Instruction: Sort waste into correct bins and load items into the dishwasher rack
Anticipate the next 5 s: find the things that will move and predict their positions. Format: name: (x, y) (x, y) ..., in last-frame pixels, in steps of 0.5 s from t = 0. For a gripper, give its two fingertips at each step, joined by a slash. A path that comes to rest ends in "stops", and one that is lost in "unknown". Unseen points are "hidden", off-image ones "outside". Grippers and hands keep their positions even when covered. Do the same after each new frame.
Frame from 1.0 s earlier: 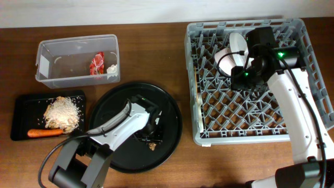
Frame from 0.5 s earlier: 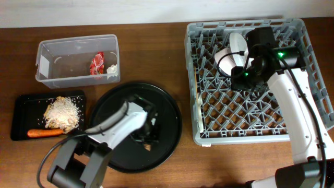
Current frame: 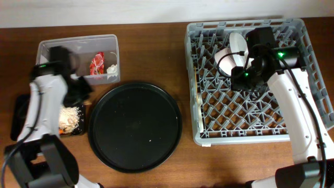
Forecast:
brown food scrap: (87, 102) (48, 118) (43, 125) hidden hidden hidden hidden (44, 125) stops
robot's left gripper: (83, 101)/(86, 99) (41, 119)/(42, 117) (31, 128)/(42, 112) (49, 108)/(62, 93) (110, 92)/(136, 94) (88, 104)/(118, 104) (77, 128)/(110, 130) stops
robot's right gripper: (233, 85)/(249, 86) (233, 85)/(249, 86) (233, 85)/(249, 86) (233, 85)/(249, 86) (229, 83)/(247, 85) (234, 102)/(255, 104) (242, 112)/(270, 115) (242, 106)/(270, 109) (238, 111)/(269, 105) (229, 117)/(256, 111) (229, 117)/(256, 111)

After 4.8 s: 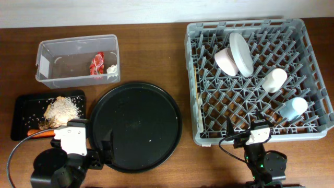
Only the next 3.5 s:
robot's left gripper: (77, 128)/(110, 130) (78, 128)/(110, 130) (76, 134)/(108, 134) (85, 120)/(113, 118) stops

